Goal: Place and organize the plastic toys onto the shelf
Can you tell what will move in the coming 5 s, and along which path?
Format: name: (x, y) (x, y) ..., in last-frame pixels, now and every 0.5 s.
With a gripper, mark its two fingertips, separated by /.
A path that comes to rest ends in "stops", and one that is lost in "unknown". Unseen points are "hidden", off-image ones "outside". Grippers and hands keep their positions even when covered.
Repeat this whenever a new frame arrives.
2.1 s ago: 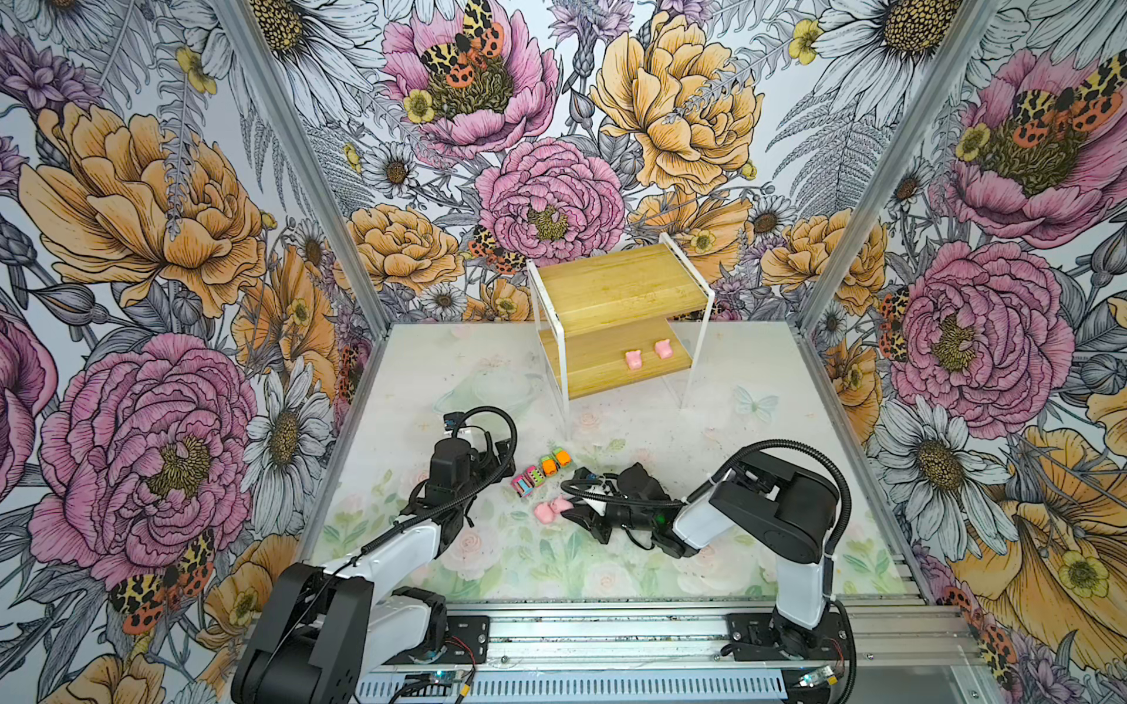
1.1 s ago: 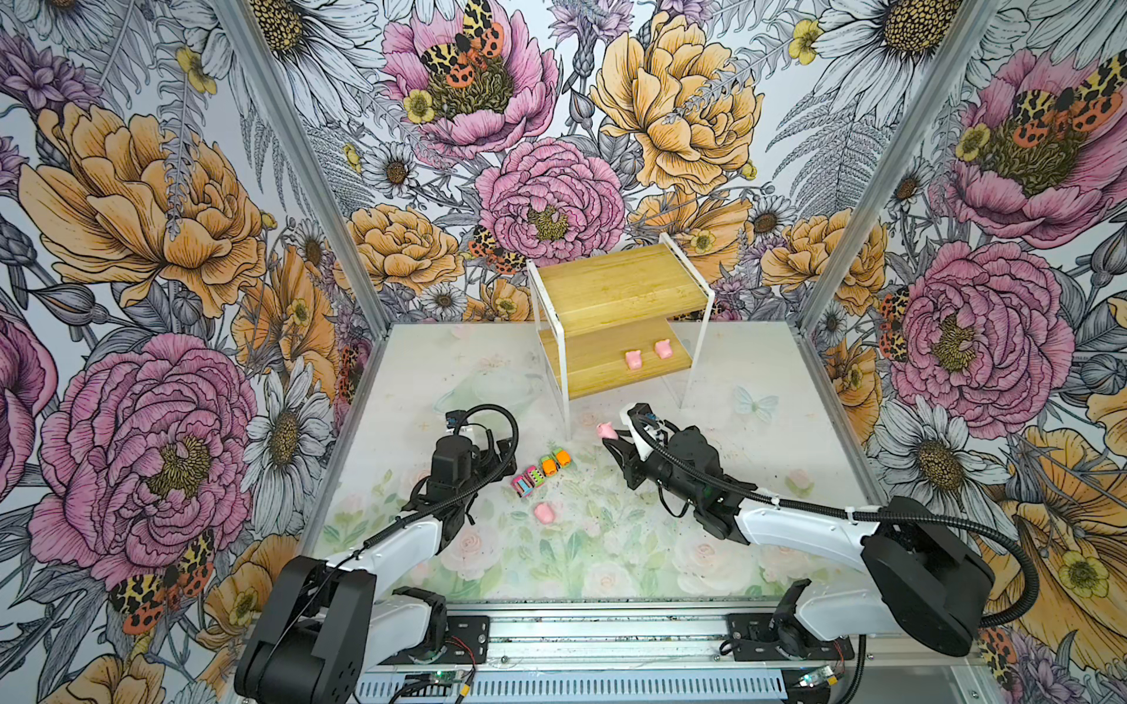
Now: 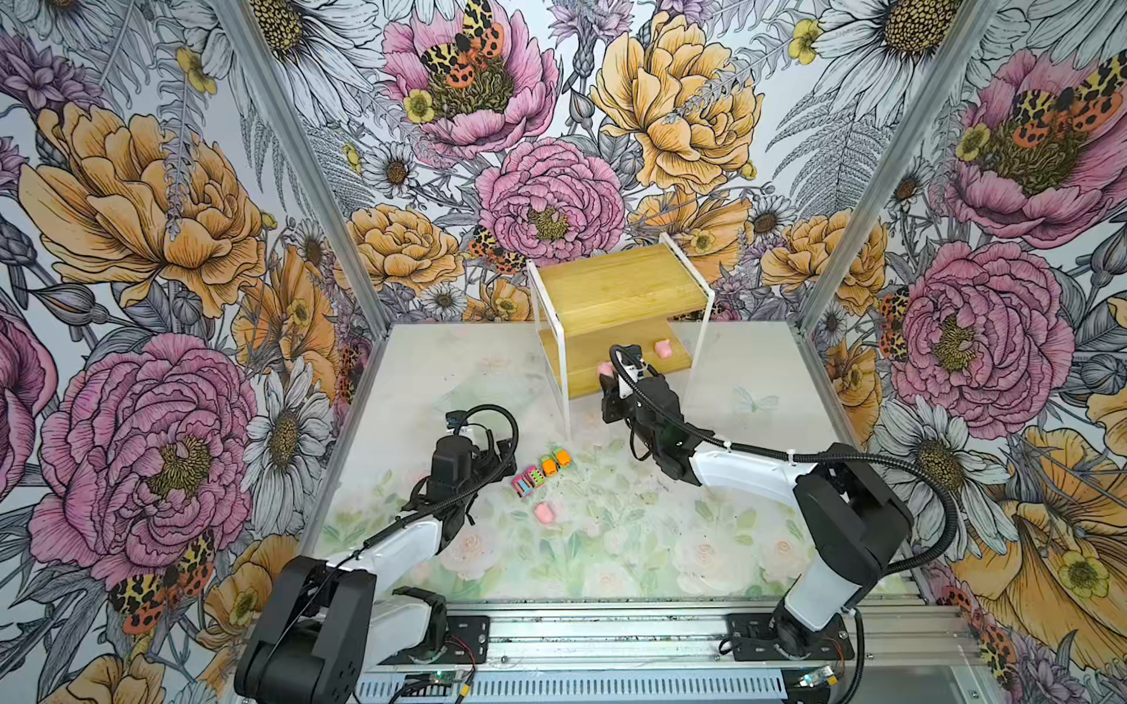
pink toy pig: (544, 512) (544, 512) (544, 512) (544, 512) (544, 512) (544, 512) (544, 512) (544, 512) (549, 498) (575, 428) (593, 371)
robot's right gripper: (601, 377)/(610, 375) (598, 373)/(606, 371) (596, 369)/(610, 366) (594, 374)/(618, 370) (608, 433)/(632, 415) (577, 544)/(592, 515) (543, 530)/(557, 504) (536, 523)/(546, 504) (543, 517)/(549, 506) (589, 432)/(598, 424) (590, 373)/(601, 368)

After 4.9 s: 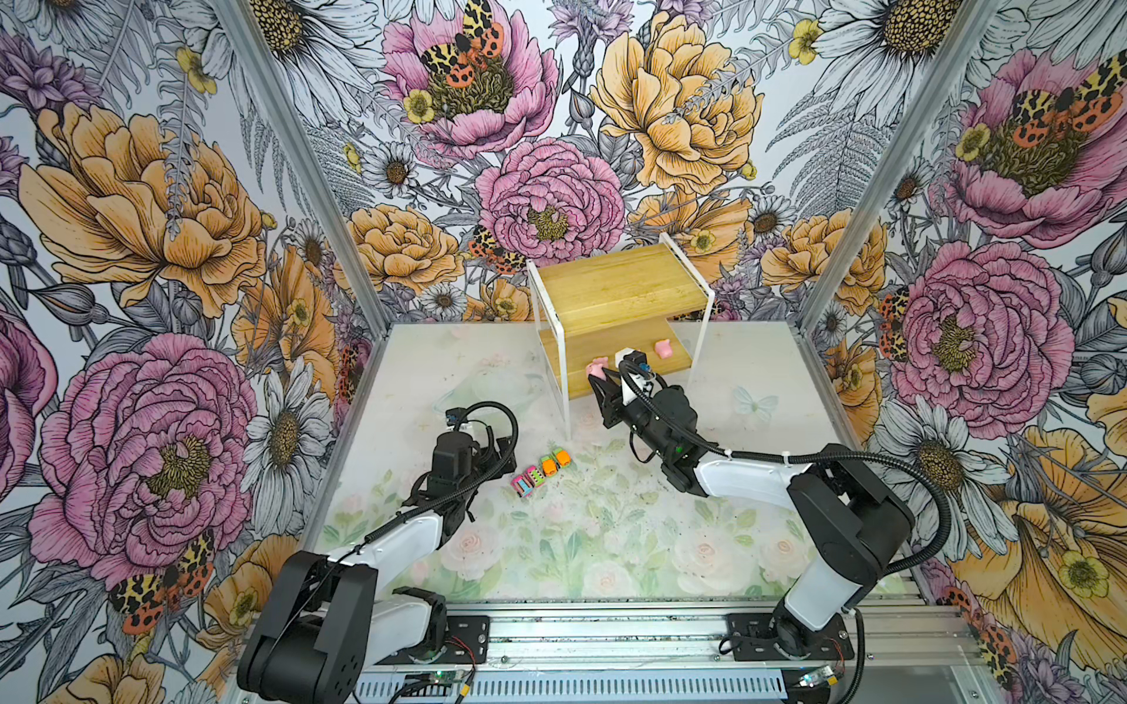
robot's left gripper: (472, 448)/(512, 440) (472, 448)/(512, 440) (472, 448)/(511, 440) (471, 448)/(511, 440) (471, 448)/(511, 440) (471, 448)/(511, 440) (475, 449)/(514, 441) (495, 430)/(531, 425) (519, 433)/(545, 429) (535, 436)/(545, 434) (547, 440)/(555, 439)
robot's right gripper: (590, 376)/(602, 371) (579, 374)/(591, 369) (574, 376)/(585, 372) (571, 377)/(585, 373) (569, 377)/(588, 371) (581, 397)/(604, 387) (595, 464)/(613, 444) (578, 475)/(595, 457) (562, 468)/(580, 450) stops

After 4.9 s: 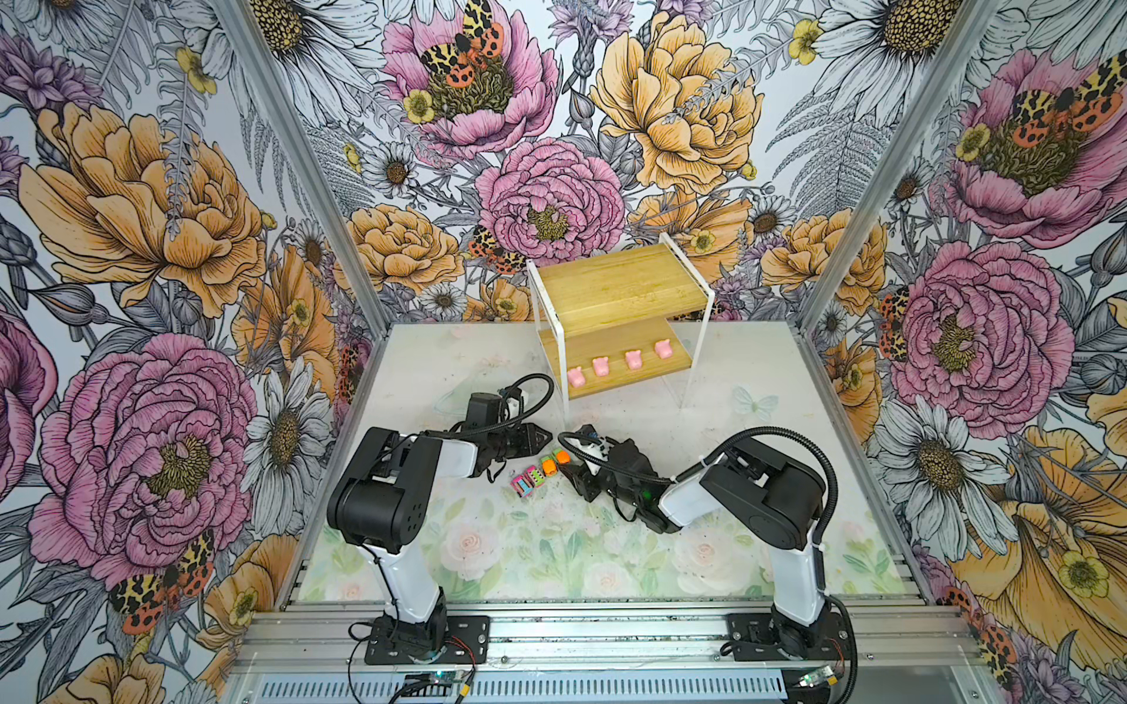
orange toy car: (562, 458) (562, 458) (564, 458) (566, 458) (570, 460) (591, 450) (635, 371) (681, 295) (674, 286) stops
robot's left gripper: (545, 438)/(553, 437) (552, 441)/(559, 440) (557, 445)/(564, 445) (558, 446)/(565, 445) (552, 442)/(560, 440) (534, 427)/(543, 425) (525, 430)/(534, 427) stops
robot's right gripper: (560, 465)/(575, 452) (557, 463)/(571, 451) (556, 462)/(569, 451) (558, 460)/(565, 454) (561, 467)/(568, 460) (578, 460)/(586, 452) (633, 371)/(644, 365) (674, 295)/(687, 291) (666, 284)/(678, 281) stops

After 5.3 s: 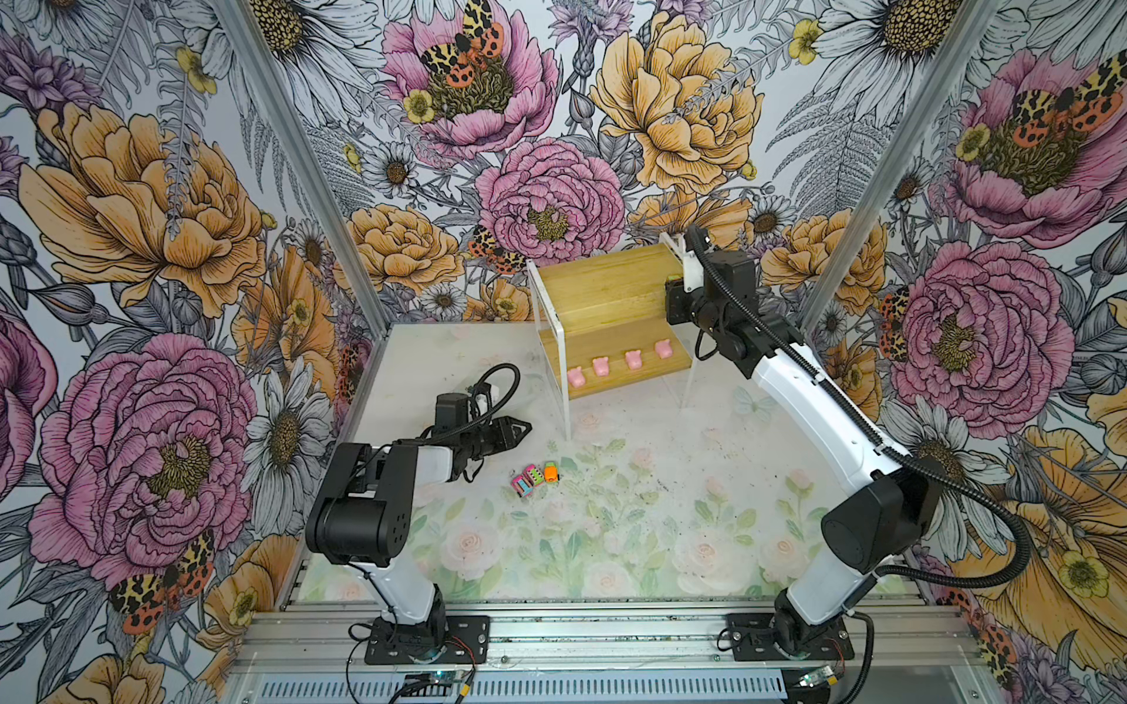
robot's left gripper: (522, 430)/(531, 427) (522, 430)/(531, 427) (522, 430)/(531, 427) (537, 444)/(546, 442) (539, 454)/(546, 453) (538, 459)/(545, 458) (540, 458)/(546, 457) (542, 456)/(549, 455) (544, 458)/(551, 457) (540, 454)/(546, 453) (532, 451)/(539, 449)
robot's right gripper: (669, 284)/(682, 282) (664, 286)/(688, 281) (676, 276)/(708, 269) (618, 437)/(636, 420) (583, 495)/(593, 485) (555, 499)/(560, 494) (554, 487)/(559, 483) (556, 471)/(563, 467) (566, 468)/(579, 460) (554, 472)/(569, 461) (542, 469)/(556, 459)

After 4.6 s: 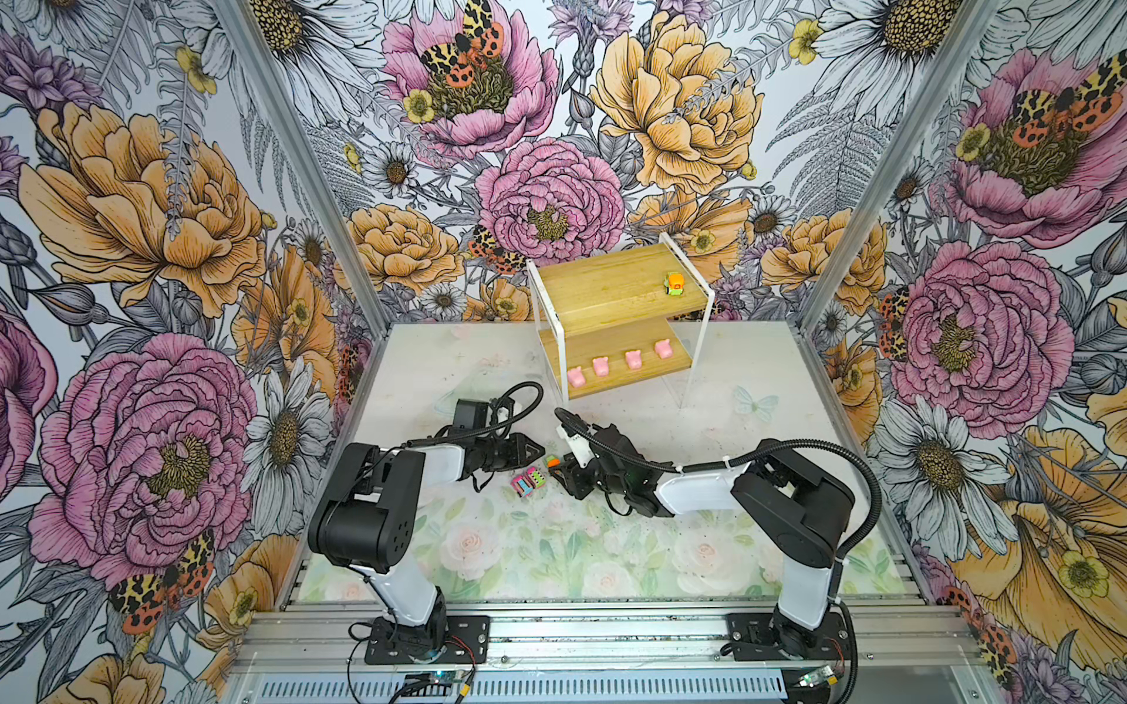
orange and green toy truck: (553, 465) (551, 465) (549, 463) (551, 461) (572, 435) (650, 313) (650, 289) stops
robot's right gripper: (550, 470)/(565, 459) (543, 471)/(557, 461) (542, 470)/(556, 460) (546, 466)/(554, 460) (568, 439)/(576, 432) (647, 314)/(659, 310) (641, 285)/(654, 282) (648, 287)/(661, 284) (643, 291)/(655, 288) stops

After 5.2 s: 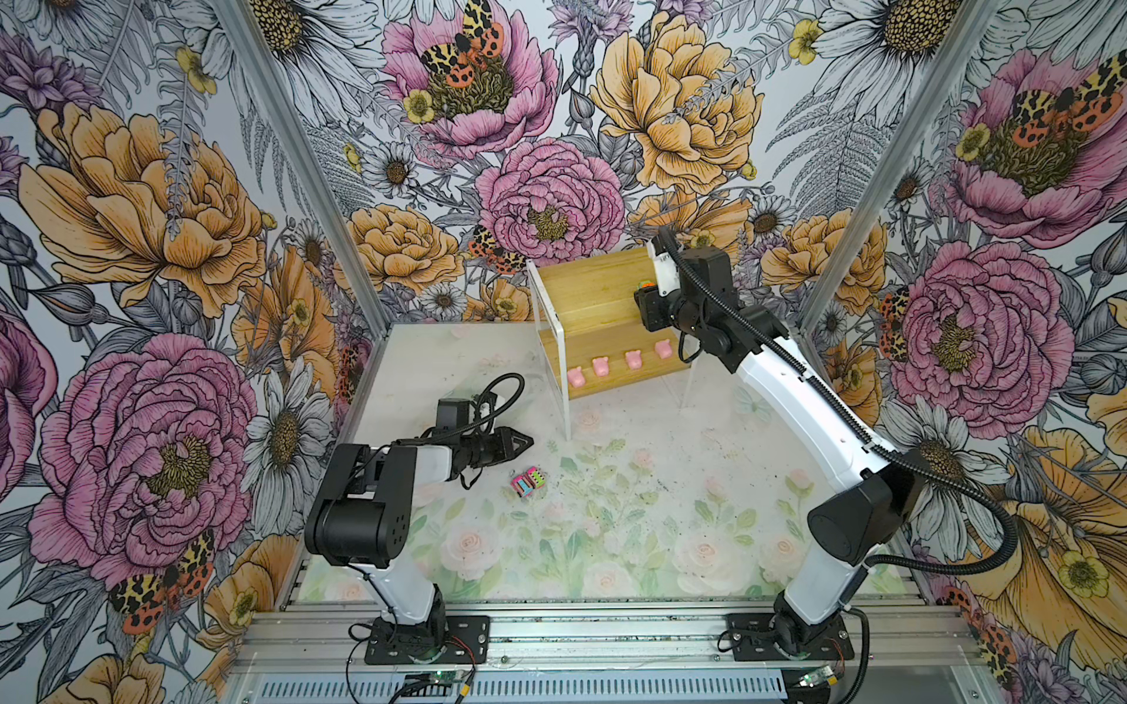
robot's left gripper: (526, 444)/(533, 442) (526, 444)/(533, 442) (520, 449)/(526, 446) (517, 452)/(524, 449) (522, 456)/(528, 453) (527, 459)/(533, 456) (531, 460)/(537, 457) (537, 463)/(543, 461) stops
robot's right gripper: (636, 295)/(659, 288) (652, 293)/(683, 281) (617, 432)/(638, 411) (568, 509)/(578, 493) (539, 495)/(546, 485) (541, 489)/(552, 476) (539, 490)/(551, 476) stops

